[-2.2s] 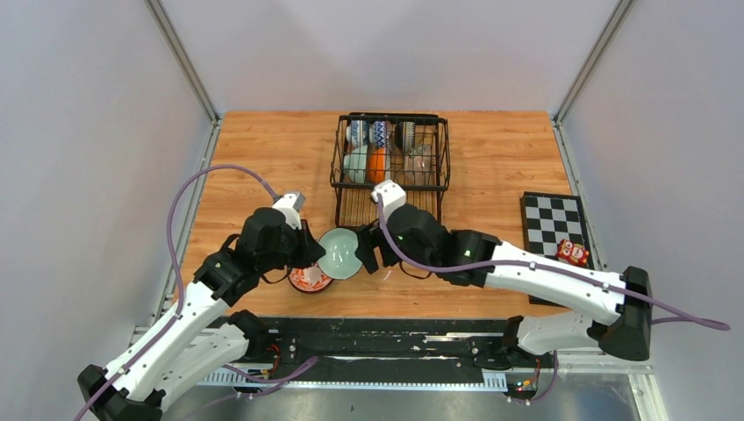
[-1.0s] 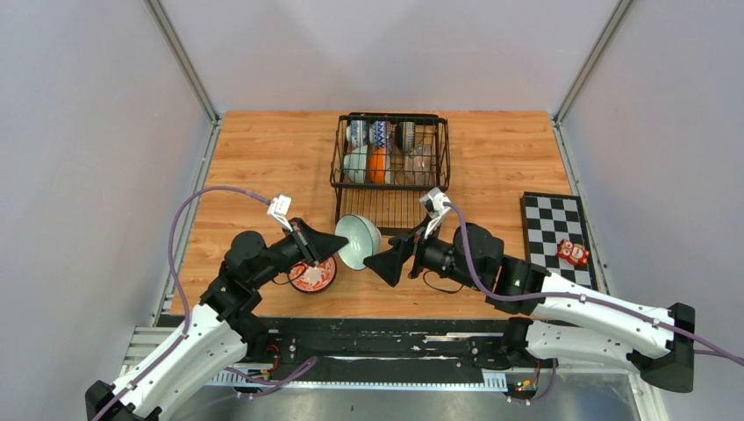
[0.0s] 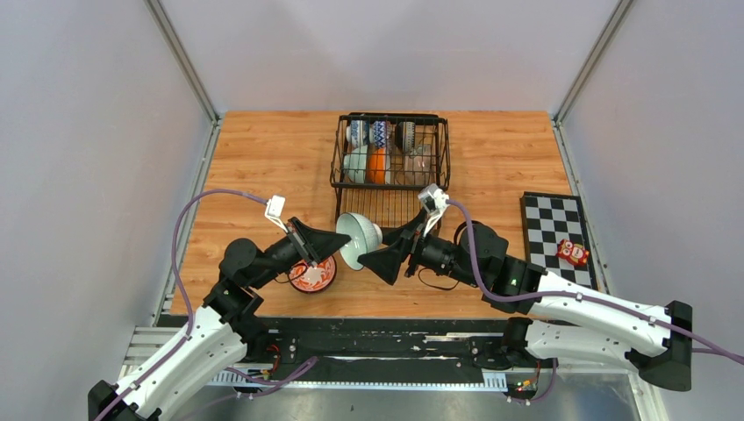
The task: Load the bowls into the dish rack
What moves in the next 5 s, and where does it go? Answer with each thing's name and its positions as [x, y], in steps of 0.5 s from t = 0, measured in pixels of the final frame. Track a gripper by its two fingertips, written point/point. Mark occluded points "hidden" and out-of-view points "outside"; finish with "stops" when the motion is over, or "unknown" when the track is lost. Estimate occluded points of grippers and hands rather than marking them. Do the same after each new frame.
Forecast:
pale green bowl: [358, 240] [357, 239] [358, 238] [361, 237] [363, 228] [358, 199] [353, 169] [355, 155] [359, 159] stops
robot's left gripper: [349, 236]/[349, 236] [349, 236]/[349, 236] [348, 235]/[348, 235] [348, 236]/[348, 236] [344, 235]/[351, 237] [311, 216]/[333, 222] [293, 226]/[323, 235] [283, 230]/[315, 241] stops
robot's right gripper: [359, 256]/[376, 237] [357, 255]/[374, 236] [357, 247]/[370, 234] [357, 246]/[372, 233] [365, 244]/[381, 230] [365, 217]/[386, 197] [354, 191]/[373, 165] [353, 180]/[362, 153] [359, 187]/[363, 159] stops

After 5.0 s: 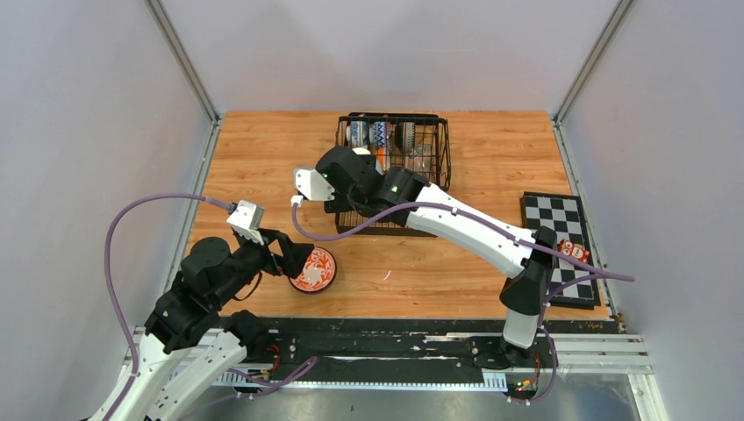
red and white patterned bowl: [312, 270] [312, 270] [312, 270] [312, 270] [312, 270] [313, 269] [321, 266] [340, 267] [357, 270] [363, 276] [366, 280]
dark bowl with beige interior: [312, 271] [312, 271] [312, 271] [312, 271] [312, 271] [313, 270] [321, 267] [340, 268] [357, 271] [363, 277] [366, 281]
robot's left gripper: [281, 232]/[313, 243] [280, 231]/[312, 243] [279, 231]/[311, 242] [280, 231]/[312, 240] [283, 243]/[316, 242] [285, 262]/[311, 259] [294, 265]/[304, 264] [319, 262]/[320, 262] [343, 270]/[344, 270] [351, 275]/[352, 275] [351, 276]/[352, 276]
robot's right gripper: [359, 188]/[360, 161] [362, 194]/[363, 158] [357, 200]/[359, 161] [365, 207]/[378, 167] [383, 230]/[405, 196] [393, 249]/[414, 217] [389, 259]/[408, 229] [390, 265]/[408, 241] [392, 264]/[407, 251] [387, 275]/[402, 267] [381, 279]/[394, 274]

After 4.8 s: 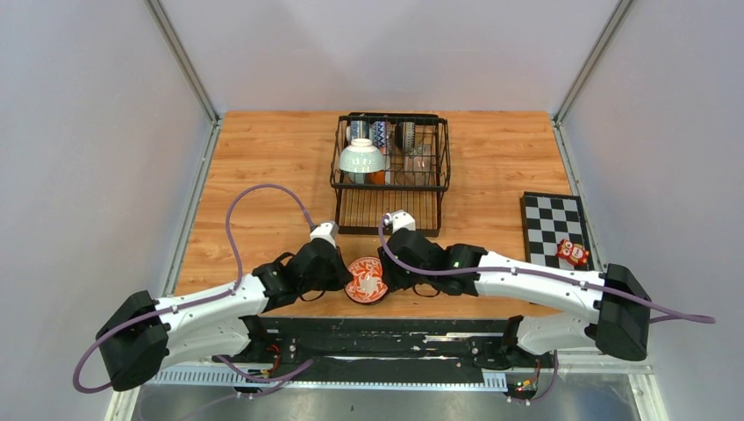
red and white patterned bowl: [366, 279] [366, 281] [365, 281] [364, 281] [363, 279] [363, 279] [365, 278] [366, 274] [368, 269] [370, 266] [372, 263]
robot's left gripper: [351, 276]/[352, 276] [351, 277]/[351, 277] [349, 277]/[350, 277] [347, 276]/[348, 276] [347, 275]/[348, 275] [345, 275]/[349, 275] [343, 274]/[356, 274] [341, 263]/[358, 264] [345, 262]/[358, 263] [356, 264]/[356, 264] [357, 260]/[358, 260]
robot's right gripper: [383, 278]/[397, 272] [377, 279]/[388, 274] [377, 280]/[388, 276] [376, 279]/[386, 276] [381, 275]/[384, 274] [384, 272]/[384, 272] [384, 271]/[385, 271] [387, 265]/[387, 265] [387, 257]/[388, 257] [390, 255]/[390, 255] [388, 252]/[398, 248]

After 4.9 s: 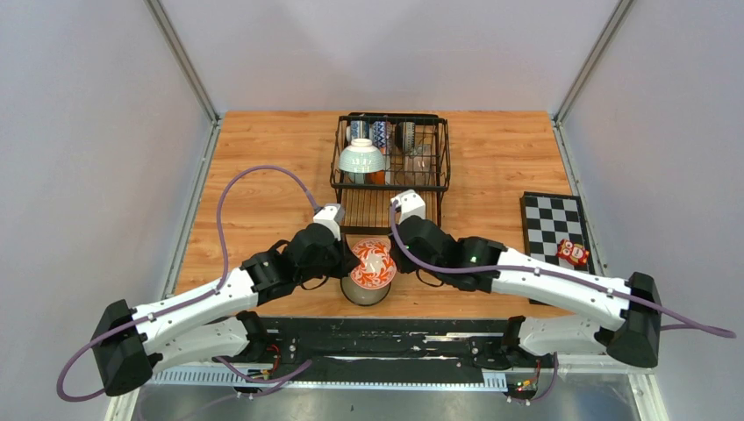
red and white patterned bowl: [372, 264] [371, 258] [370, 253] [371, 250] [371, 249] [371, 247] [371, 247] [375, 240] [386, 219] [397, 199] [405, 177]
robot's left gripper: [358, 260]/[358, 260] [358, 254]/[359, 254] [364, 248]/[364, 248] [366, 244]/[366, 244] [366, 242]/[366, 242] [367, 241]/[367, 241] [366, 240]/[367, 240] [365, 239]/[366, 240] [358, 233]/[368, 239] [330, 216]/[351, 225] [297, 218]/[328, 228]
robot's right gripper: [391, 252]/[396, 250] [388, 261]/[416, 246] [387, 261]/[412, 245] [376, 263]/[398, 244] [372, 262]/[393, 242] [368, 263]/[386, 244] [371, 259]/[385, 243] [372, 257]/[387, 242] [379, 249]/[396, 232] [388, 224]/[411, 202] [400, 197]/[425, 171]

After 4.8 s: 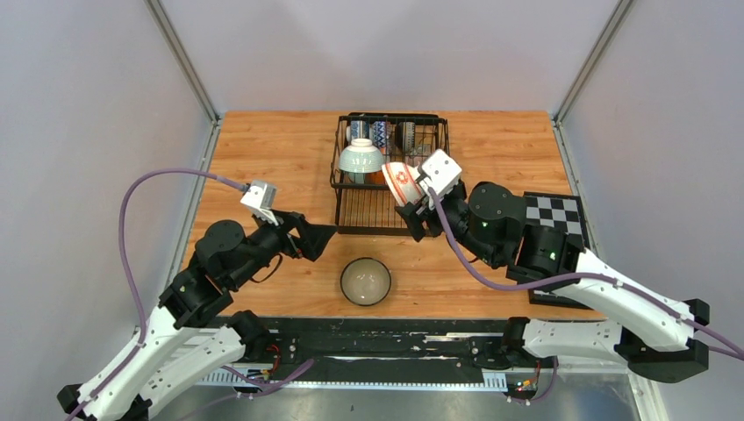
red and white patterned bowl: [403, 184] [408, 164] [414, 157] [417, 161] [418, 164] [418, 165] [418, 167] [416, 169] [413, 163] [411, 157] [409, 153]
robot's left gripper: [305, 215]/[335, 225] [288, 224]/[321, 237] [290, 232]/[322, 245] [292, 233]/[323, 247] [292, 233]/[324, 247] [292, 233]/[324, 247] [292, 233]/[324, 247] [292, 233]/[324, 247] [292, 234]/[324, 247] [294, 234]/[326, 248] [310, 245]/[341, 256]
robot's right gripper: [397, 205]/[421, 180] [404, 185]/[424, 157] [407, 181]/[419, 153] [414, 188]/[422, 160] [412, 189]/[420, 161] [411, 190]/[419, 162] [409, 192]/[417, 163] [404, 198]/[413, 166] [400, 201]/[411, 166] [406, 205]/[423, 170] [416, 219]/[448, 187]

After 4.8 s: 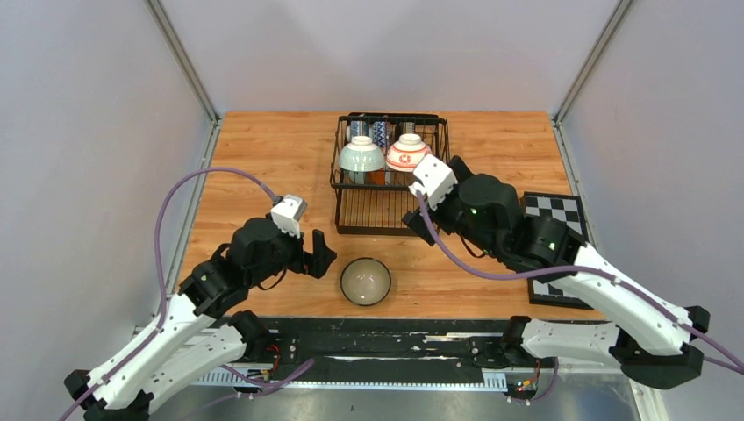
dark bowl with beige interior: [365, 281] [365, 281] [365, 281] [365, 281] [368, 280] [369, 277] [363, 269] [359, 263] [359, 259] stops
robot's left gripper: [304, 241]/[335, 252] [324, 261]/[352, 269] [339, 274]/[362, 281] [345, 278]/[350, 280] [350, 278]/[351, 278] [357, 271]/[358, 271] [353, 260]/[354, 260] [348, 253]/[349, 253] [348, 248]/[349, 248] stops
robot's right gripper: [413, 213]/[442, 178] [428, 231]/[462, 208] [433, 251]/[464, 237] [434, 261]/[464, 250] [425, 269]/[456, 258] [403, 270]/[431, 259] [380, 269]/[403, 259] [365, 264]/[386, 254] [358, 269]/[378, 257] [358, 271]/[376, 258] [362, 266]/[377, 255]

